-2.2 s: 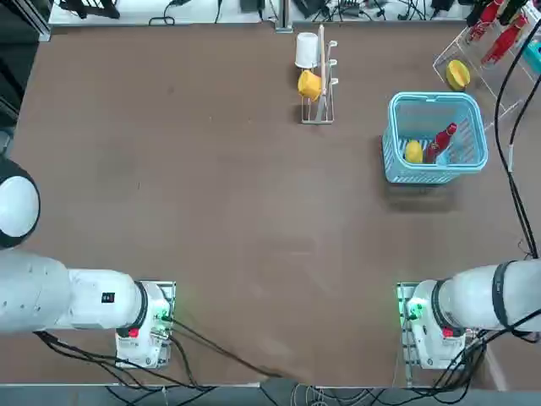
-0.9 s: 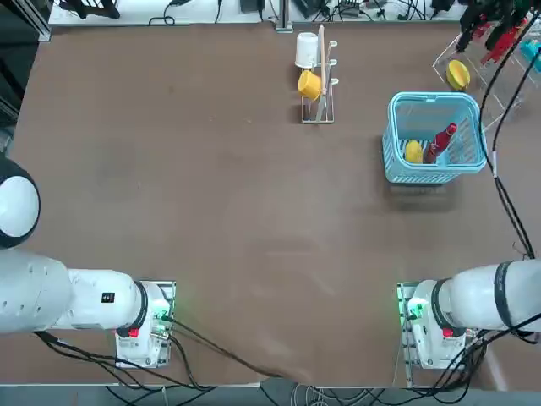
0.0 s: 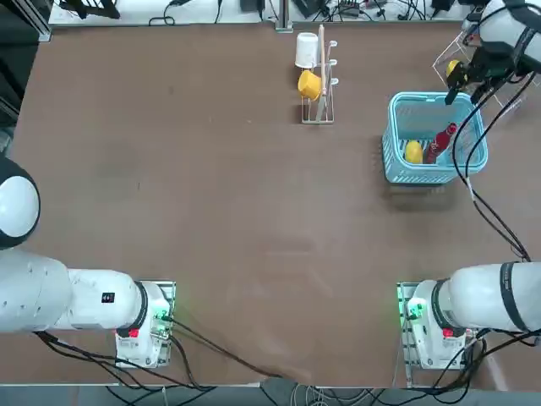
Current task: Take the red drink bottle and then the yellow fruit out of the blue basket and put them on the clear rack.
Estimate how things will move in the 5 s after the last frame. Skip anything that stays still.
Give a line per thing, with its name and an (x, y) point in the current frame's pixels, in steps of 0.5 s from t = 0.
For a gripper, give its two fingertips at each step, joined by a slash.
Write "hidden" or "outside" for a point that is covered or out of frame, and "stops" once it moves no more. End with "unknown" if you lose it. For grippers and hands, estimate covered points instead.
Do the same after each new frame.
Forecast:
red drink bottle: (440, 144) (440, 144) (440, 144) (440, 144) (440, 144) (438, 144) (449, 123) (463, 96) (478, 69) (508, 65) (525, 72)
right gripper: (447, 103)/(473, 102) (444, 117)/(469, 117) (441, 125)/(464, 125) (439, 131)/(460, 132) (439, 133)/(458, 133) (441, 134)/(453, 134) (454, 111)/(465, 112) (470, 81)/(481, 83) (486, 52)/(498, 53) (517, 46)/(528, 48) outside

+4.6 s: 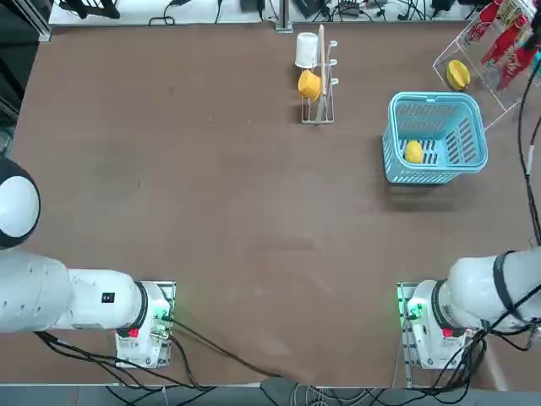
red drink bottle: (516, 66) (528, 74) (529, 70) (528, 71) (525, 72) (523, 74) stops
right gripper: (525, 46)/(536, 48) outside outside outside outside outside (533, 63)/(539, 68) (531, 60)/(539, 68) outside outside (499, 35)/(526, 33)

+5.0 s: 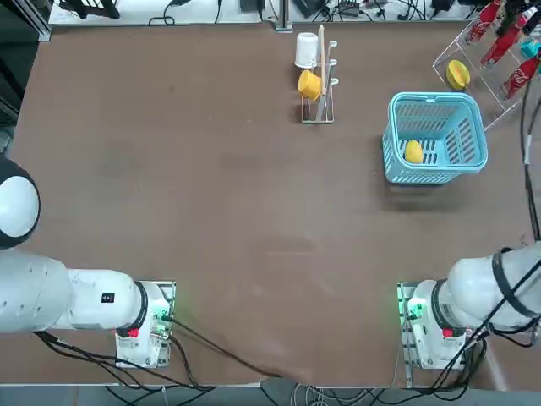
right gripper: (499, 35)/(526, 33) (471, 69)/(496, 67) (442, 102)/(467, 101) (427, 126)/(450, 125) (418, 140)/(439, 139) (412, 145)/(432, 145) (407, 148)/(426, 150) (404, 151)/(424, 153) stops

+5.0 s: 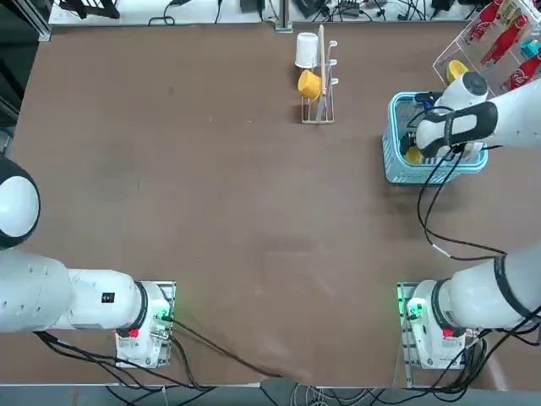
yellow lemon: (413, 152) (422, 140) (439, 118) (467, 82) (478, 71) (479, 68) (477, 81) (478, 93) (479, 96) stops
right gripper: (403, 153)/(422, 155) (412, 138)/(432, 138) (426, 116)/(449, 114) (451, 82)/(478, 77) (464, 73)/(490, 65) (465, 72)/(491, 64) (464, 85)/(489, 77) (467, 94)/(488, 88) (468, 97)/(489, 91) stops

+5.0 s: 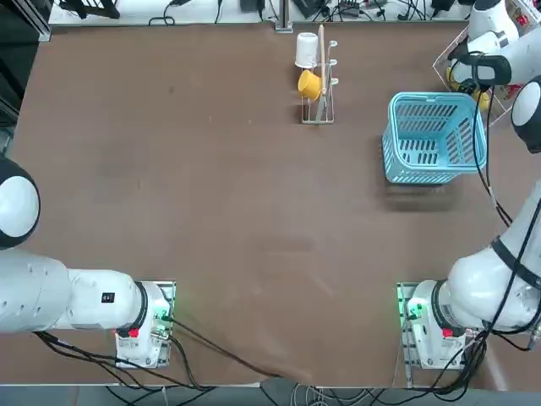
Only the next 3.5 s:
right gripper: (469, 100)/(490, 94) (468, 100)/(492, 93) (467, 97)/(493, 89) (467, 82)/(492, 72) (467, 66)/(492, 56) (469, 51)/(494, 40) (473, 33)/(501, 27) (478, 15)/(509, 13)

